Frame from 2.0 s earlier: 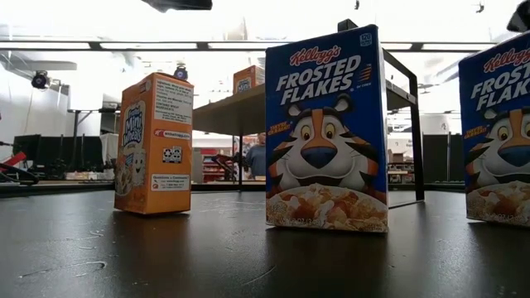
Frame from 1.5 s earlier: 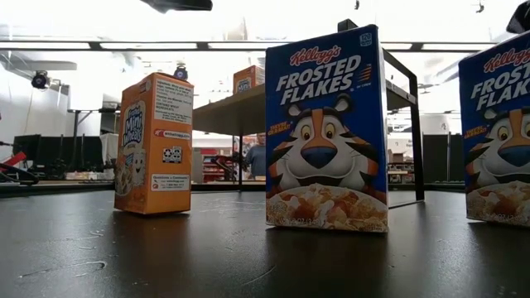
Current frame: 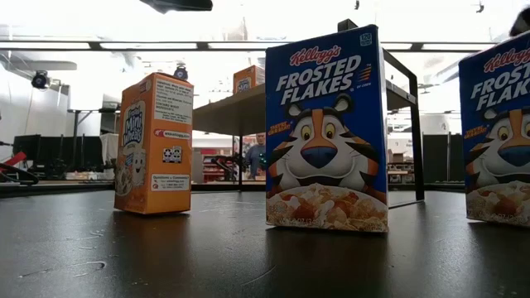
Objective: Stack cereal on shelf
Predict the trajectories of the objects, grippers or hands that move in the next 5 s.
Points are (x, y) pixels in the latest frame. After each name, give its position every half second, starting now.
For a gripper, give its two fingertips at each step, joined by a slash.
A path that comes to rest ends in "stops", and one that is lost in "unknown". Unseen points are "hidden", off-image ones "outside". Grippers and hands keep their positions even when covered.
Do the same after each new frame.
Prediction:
red cereal box: hidden (475, 10) (376, 3) (348, 45) (347, 49) (346, 54) stops
left gripper: (212, 7)/(210, 4) (212, 7)/(210, 4) (212, 7)/(210, 4) (212, 7)/(210, 4) (212, 8)/(210, 5) (211, 9)/(210, 6) (211, 9)/(210, 6) (211, 9)/(210, 6) (201, 16)/(201, 13) (176, 30)/(180, 28) (151, 45)/(158, 44)
right gripper: outside outside outside (343, 29)/(359, 31) (341, 33)/(358, 35) (339, 37)/(356, 39) (333, 26)/(348, 30) (343, 17)/(353, 21) (362, 15)/(366, 18) outside outside

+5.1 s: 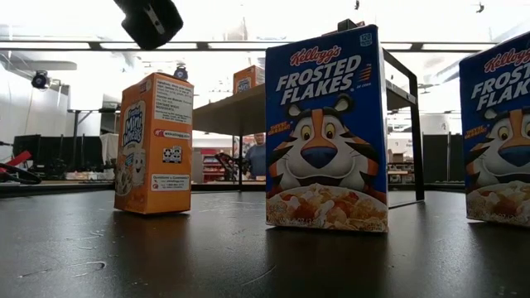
orange Mini-Wheats box: (154, 144) (154, 144) (154, 144) (153, 144) (150, 137) (165, 91) (201, 44) (220, 60) (221, 74) (221, 80) (221, 80)
left gripper: (146, 48)/(154, 47) (131, 47)/(144, 49) (105, 45)/(127, 56) (127, 73)/(165, 82) (131, 92)/(160, 92) (148, 50)/(172, 50) (182, 12)/(203, 10) (209, 38)/(223, 35) (213, 57)/(226, 55) (222, 47)/(228, 45) (221, 55)/(224, 53)

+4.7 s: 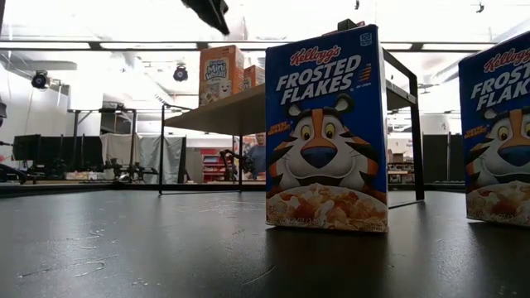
left gripper: (226, 35)/(229, 33) (217, 69)/(221, 67) (213, 89)/(216, 87) (216, 73)/(219, 72) (249, 52)/(252, 49) (245, 67)/(248, 65) (243, 70)/(247, 68) (243, 71)/(246, 69) (244, 68)/(247, 65) (252, 5)/(255, 2) outside

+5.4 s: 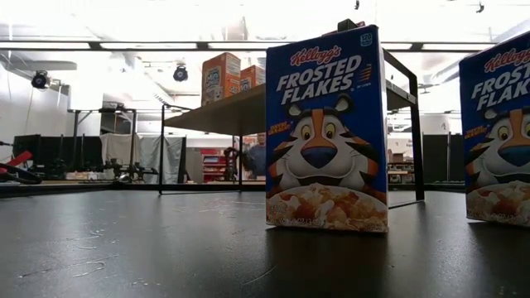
blue Frosted Flakes box: (515, 131) (515, 131) (515, 131) (517, 131) (520, 127) hidden hidden (272, 15) (273, 40) (297, 51) (301, 53)
right gripper: outside (528, 25)/(520, 36) (528, 43)/(518, 51) (520, 60)/(512, 63) (522, 65)/(512, 65) outside outside outside (276, 13)/(292, 12) (279, 19)/(301, 16) outside

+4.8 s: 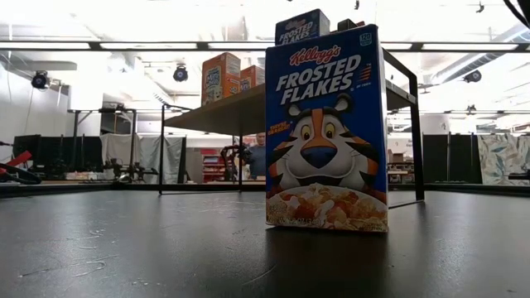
blue Frosted Flakes box: (301, 53) (301, 53) (301, 53) (288, 56) (275, 62) (271, 66) stops
left gripper: outside outside outside outside outside outside outside outside (197, 2)/(200, 0) (195, 23)/(198, 18) (198, 22)/(201, 17)
right gripper: outside outside (326, 23)/(331, 25) (304, 21)/(308, 23) (288, 32)/(292, 34) (284, 36)/(288, 38) (283, 37)/(287, 39) (282, 39)/(287, 40) (287, 12)/(291, 15) outside outside

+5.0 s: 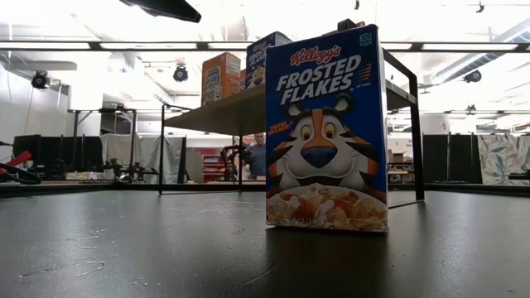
blue Frosted Flakes box: (325, 132) (325, 132) (326, 131) (328, 131) (330, 130) (285, 56) (241, 0) (232, 7) (241, 30) (247, 46) (248, 50)
left gripper: (198, 22)/(201, 17) (199, 12)/(202, 8) (200, 4)/(202, 1) (200, 4)/(202, 0) (200, 3)/(203, 0) outside outside outside outside outside outside
right gripper: outside outside (370, 28)/(378, 34) (362, 46)/(372, 54) (355, 64)/(366, 74) outside outside outside (246, 6)/(260, 10) (247, 16)/(261, 21) (248, 22)/(262, 26)

